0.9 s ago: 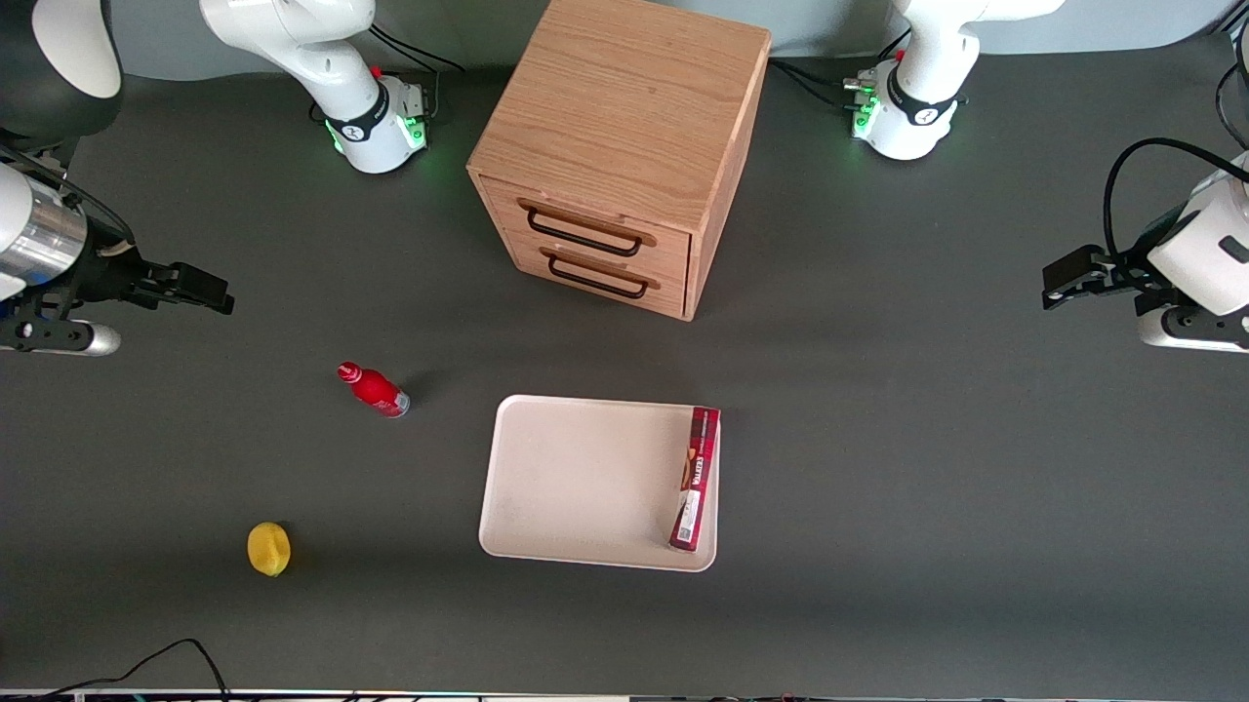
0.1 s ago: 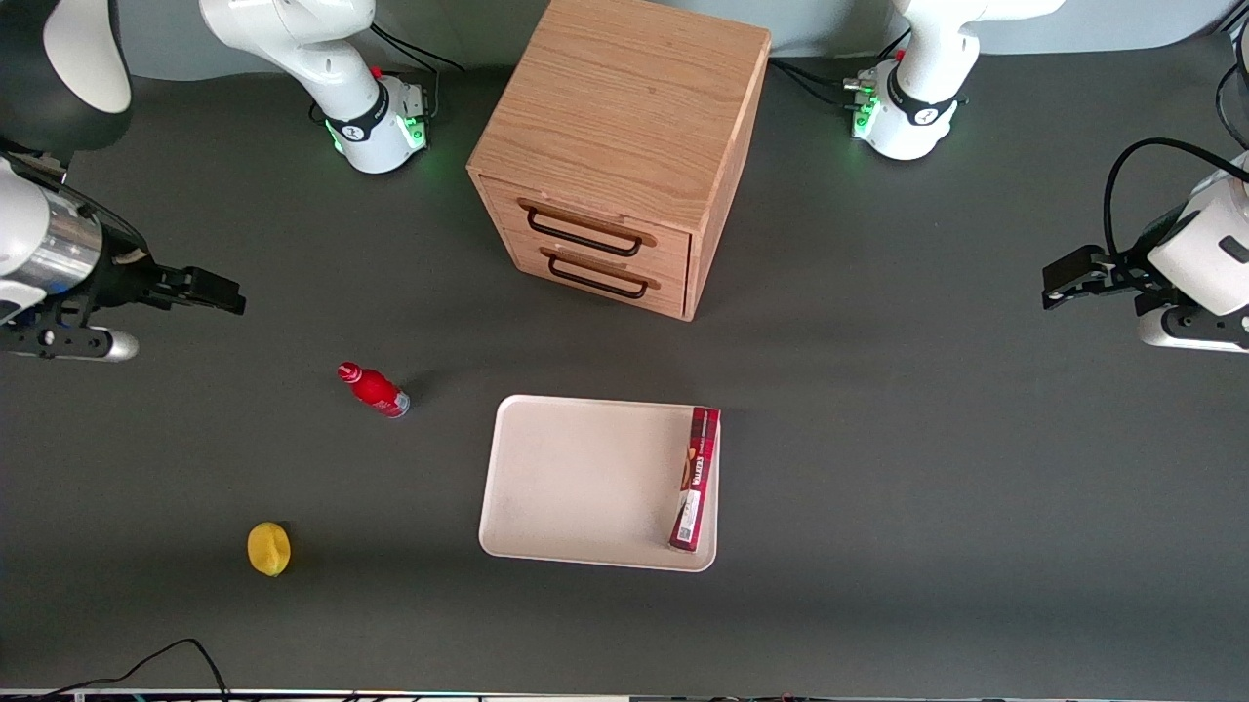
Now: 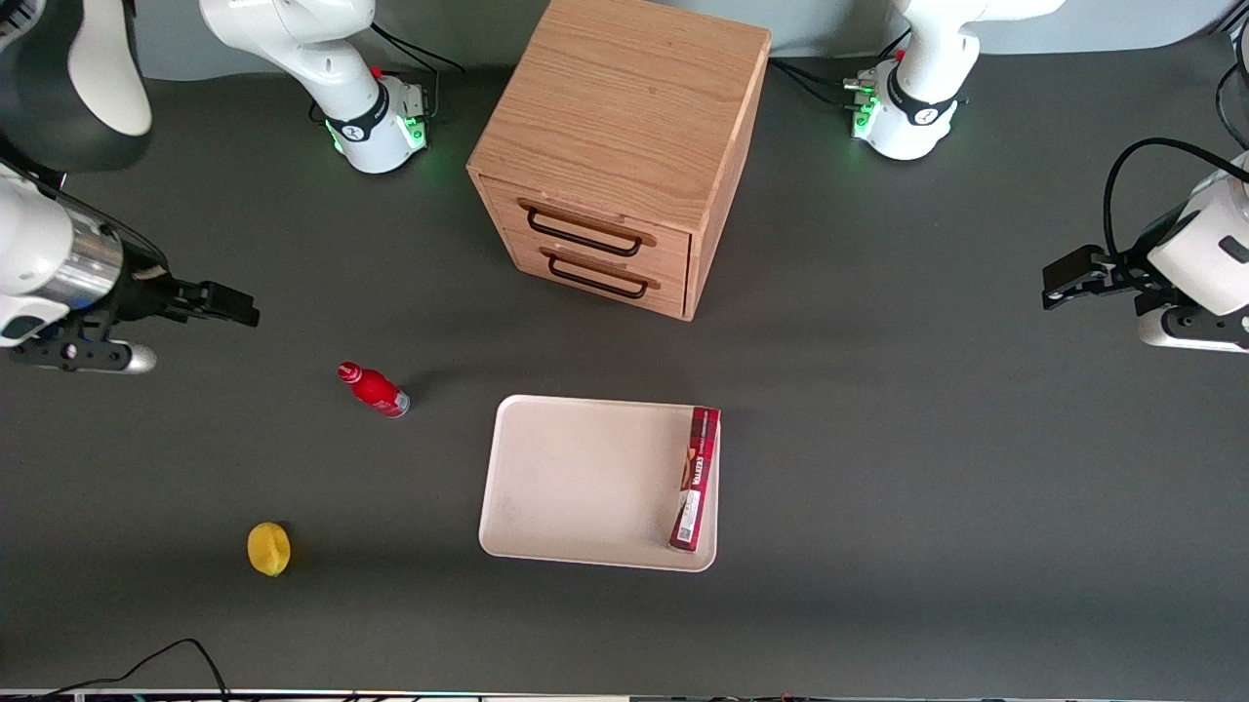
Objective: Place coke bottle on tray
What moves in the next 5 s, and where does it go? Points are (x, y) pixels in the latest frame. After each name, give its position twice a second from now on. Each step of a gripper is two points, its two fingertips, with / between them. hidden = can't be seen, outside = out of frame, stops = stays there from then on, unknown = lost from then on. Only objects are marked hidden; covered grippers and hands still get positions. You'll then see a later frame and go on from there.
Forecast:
red coke bottle: (375, 390) (375, 390) (375, 390) (372, 386) (332, 362) (262, 333) (350, 398) (437, 463) (477, 488) (497, 498) (500, 499)
gripper: (187, 313)/(252, 317) (292, 370)/(347, 370) (333, 383)/(365, 384) (344, 383)/(362, 383) (291, 353)/(310, 354) (193, 313)/(216, 314) (275, 376)/(297, 379) (411, 459)/(431, 466) (460, 490)/(478, 498) (473, 492)/(490, 499) (445, 474)/(492, 493)

